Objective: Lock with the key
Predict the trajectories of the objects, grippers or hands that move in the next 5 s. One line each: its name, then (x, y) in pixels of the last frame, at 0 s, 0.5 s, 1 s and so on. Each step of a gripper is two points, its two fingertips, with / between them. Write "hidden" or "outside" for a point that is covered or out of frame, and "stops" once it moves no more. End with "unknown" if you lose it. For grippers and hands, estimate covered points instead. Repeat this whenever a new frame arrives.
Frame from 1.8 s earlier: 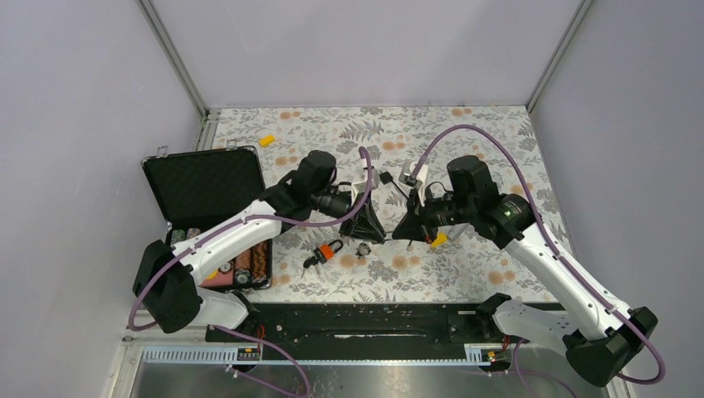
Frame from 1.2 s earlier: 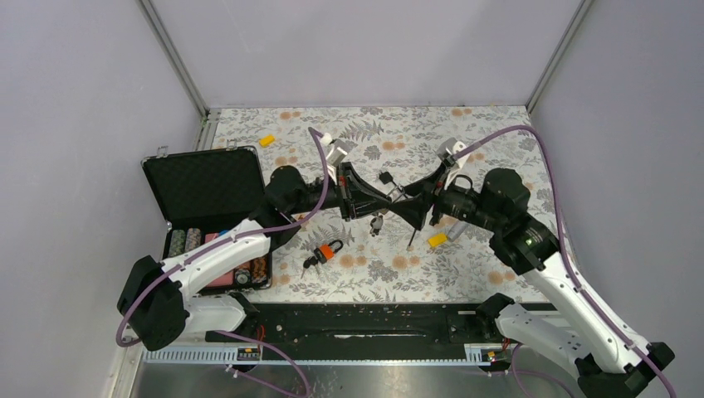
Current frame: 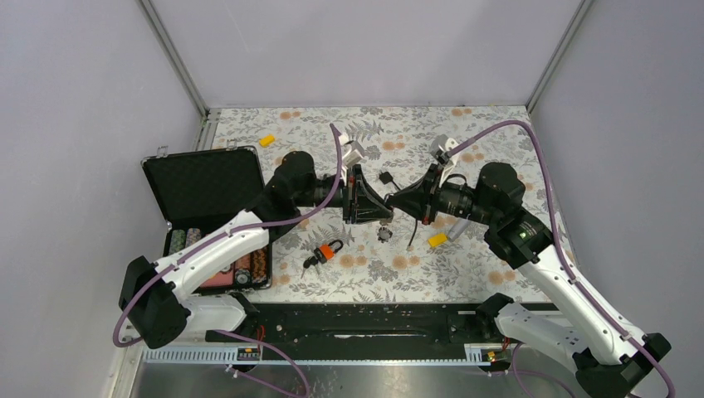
small brass padlock: (386, 211) (381, 199) (375, 187) (365, 177) (365, 161) (406, 177) (433, 188) (433, 189) (433, 189) hidden hidden
key with figure keychain: (384, 232) (380, 226) (376, 219) (377, 227) (388, 216) (419, 203) (436, 196) (436, 197) (436, 197) hidden hidden
robot's left gripper: (392, 209)/(393, 213) (388, 204)/(389, 207) (380, 182)/(381, 185) (373, 178)/(374, 180) (368, 158)/(370, 160) (425, 168)/(427, 168) (434, 187)/(438, 186) (425, 184)/(439, 182) (383, 166)/(405, 163) (341, 167)/(369, 164) (333, 166)/(362, 163)
robot's right gripper: (388, 198)/(388, 198) (381, 214)/(393, 189) (370, 203)/(373, 194) (372, 209)/(372, 209) (386, 202)/(386, 202) (441, 177)/(441, 177) (446, 184)/(446, 184) (445, 179)/(456, 184) (419, 194)/(432, 198) (414, 219)/(424, 221) (414, 220)/(421, 221)

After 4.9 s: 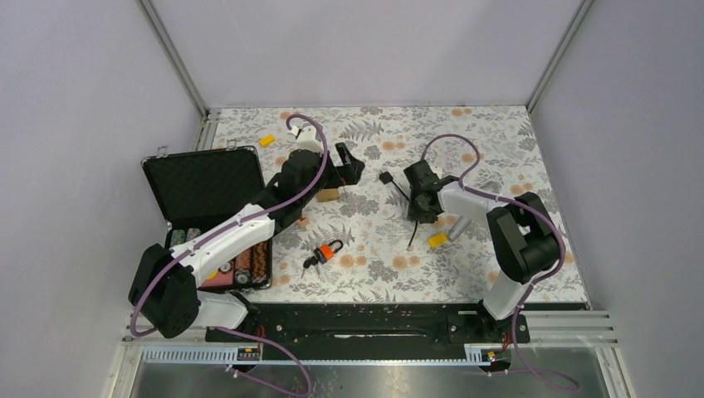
robot's left gripper: (334, 166)/(363, 163) (328, 167)/(358, 163) (332, 169)/(361, 166) (369, 209)/(389, 203) (366, 212)/(386, 207) (353, 202)/(376, 198) (336, 193)/(361, 188) (331, 194)/(357, 189) (336, 195)/(361, 193) (345, 182)/(369, 185) (337, 169)/(361, 176)
robot's right gripper: (413, 220)/(421, 221) (417, 220)/(420, 220) (422, 222)/(422, 222) (420, 218)/(420, 218) (414, 233)/(426, 234) (403, 224)/(429, 222) (384, 188)/(407, 181) (388, 186)/(398, 182) (391, 179)/(401, 177) (399, 155)/(410, 158) (415, 164)/(421, 171)

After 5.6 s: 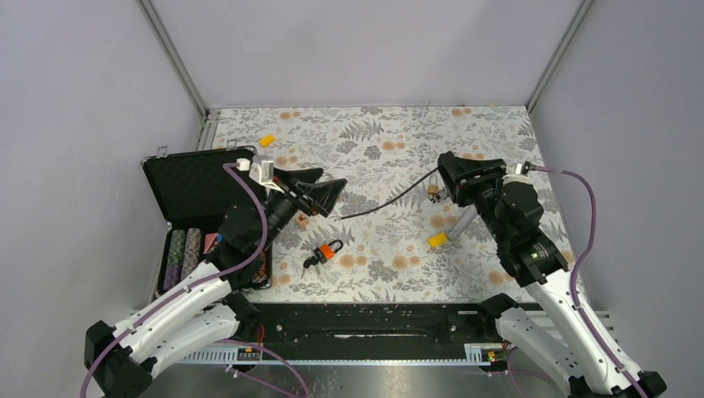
black cable lock: (403, 194) (399, 175) (397, 169) (397, 167) (397, 166) (387, 155) (382, 169) (383, 191) (385, 202) (397, 174) (409, 144)
small silver keys: hidden hidden hidden hidden hidden hidden hidden hidden (403, 241) (396, 230) (388, 218)
robot's left gripper: (323, 169)/(345, 179) (342, 177)/(359, 198) (377, 180)/(395, 202) (395, 155)/(417, 172) (402, 156)/(403, 157) (394, 151)/(396, 152) (386, 160)/(388, 162) (387, 196)/(388, 198) (387, 205)/(388, 207) (368, 174)/(386, 204) (391, 191)/(400, 211)
robot's right gripper: (443, 155)/(442, 165) (442, 143)/(438, 154) (435, 136)/(429, 148) (432, 136)/(425, 147) (430, 140)/(423, 151) (427, 155)/(419, 179) (403, 182)/(415, 180) (395, 210)/(399, 194) (381, 217)/(381, 216) (380, 195)/(380, 195) (378, 175)/(378, 175)

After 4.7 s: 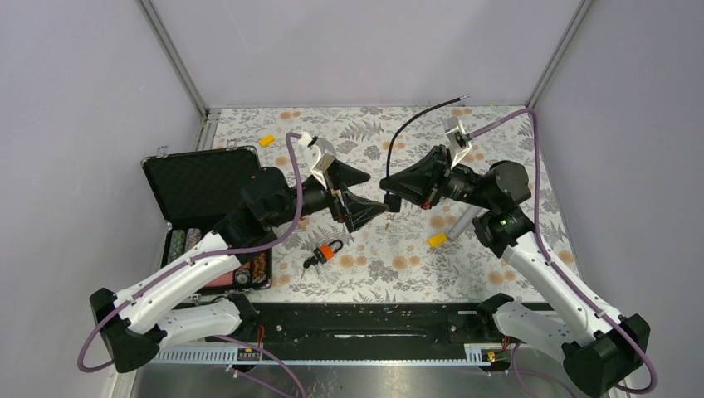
black cable lock: (408, 146) (409, 144) (407, 142) (394, 153) (381, 164) (379, 172) (379, 178) (379, 179) (378, 181) (376, 187) (373, 194)
small silver keys: (389, 220) (387, 218) (385, 217) hidden hidden hidden hidden hidden hidden hidden (349, 235)
robot's left gripper: (372, 177)/(388, 205) (394, 194)/(399, 207) (395, 193)/(397, 200) (388, 189)/(390, 193) (355, 188)/(359, 192) (354, 202)/(357, 208) (354, 205)/(357, 211) (356, 208)/(359, 214) (366, 203)/(368, 209) (376, 208)/(377, 215) (378, 204)/(380, 211)
robot's right gripper: (380, 182)/(380, 182) (377, 174)/(377, 174) (377, 174)/(377, 174) (378, 181)/(381, 164) (415, 167)/(435, 154) (416, 184)/(436, 165) (421, 177)/(442, 159) (424, 170)/(424, 169) (399, 179)/(399, 179) (383, 189)/(383, 189) (376, 198)/(376, 198)

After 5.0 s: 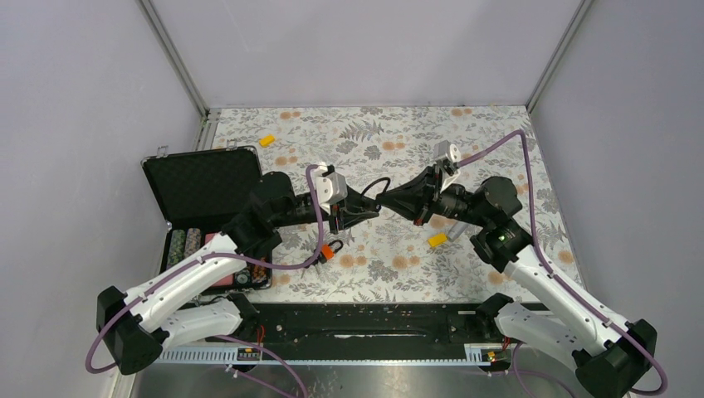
black cable lock: (373, 195) (373, 194) (368, 185) (362, 161) (359, 144) (358, 141) (353, 142) (351, 143) (352, 141) (352, 137) (350, 149)
small silver keys: (349, 235) (349, 234) (364, 216) (364, 196) (367, 186) (366, 191) stops
robot's left gripper: (378, 204)/(380, 212) (378, 204)/(380, 211) (374, 195)/(377, 201) (369, 178)/(372, 183) (371, 164)/(374, 168) (375, 167)/(376, 172) (372, 167)/(372, 172) (374, 170)/(373, 176) (374, 170)/(373, 176) (371, 158)/(373, 162) (367, 175)/(370, 178)
robot's right gripper: (375, 198)/(375, 198) (375, 198)/(375, 198) (370, 191)/(370, 191) (378, 204)/(391, 184) (378, 193)/(386, 177) (370, 187)/(371, 181) (366, 189)/(365, 181) (368, 193)/(363, 181) (362, 189)/(362, 189) (363, 175)/(363, 175) (365, 195)/(365, 195)

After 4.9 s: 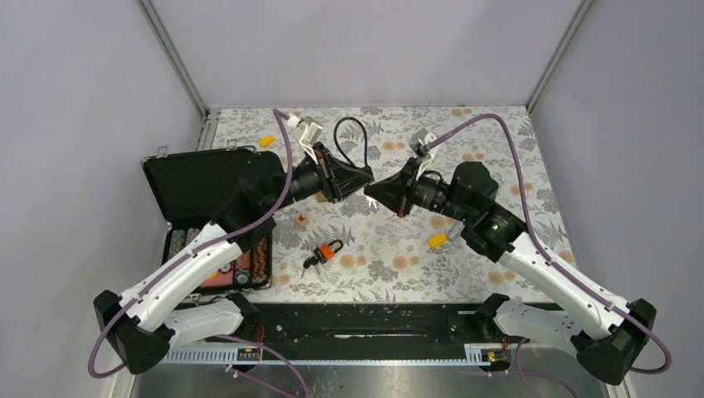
black cable lock: (353, 150) (334, 148) (334, 159) (336, 163) (336, 164) (332, 173) (329, 169) (332, 167) (339, 166) (328, 154) (296, 125)
small silver keys: (371, 198) (358, 188) (355, 196) (355, 202) (355, 206) (356, 217) (353, 215) (354, 213) (357, 210) (350, 191) (325, 152)
robot's left gripper: (368, 171)/(372, 174) (355, 166)/(358, 169) (355, 179)/(358, 184) (359, 180)/(361, 185) (356, 180)/(359, 184) (353, 195)/(355, 199) (349, 190)/(352, 193) (353, 181)/(356, 182) (358, 187)/(359, 186) (344, 168)/(345, 168) (316, 134)/(318, 133)
robot's right gripper: (365, 190)/(365, 190) (364, 224)/(370, 207) (356, 213)/(362, 189) (349, 193)/(349, 192) (350, 199)/(350, 199) (348, 218)/(348, 218) (346, 212)/(346, 212) (348, 201)/(348, 201) (351, 208)/(351, 208) (344, 189)/(344, 189) (346, 212)/(357, 203)

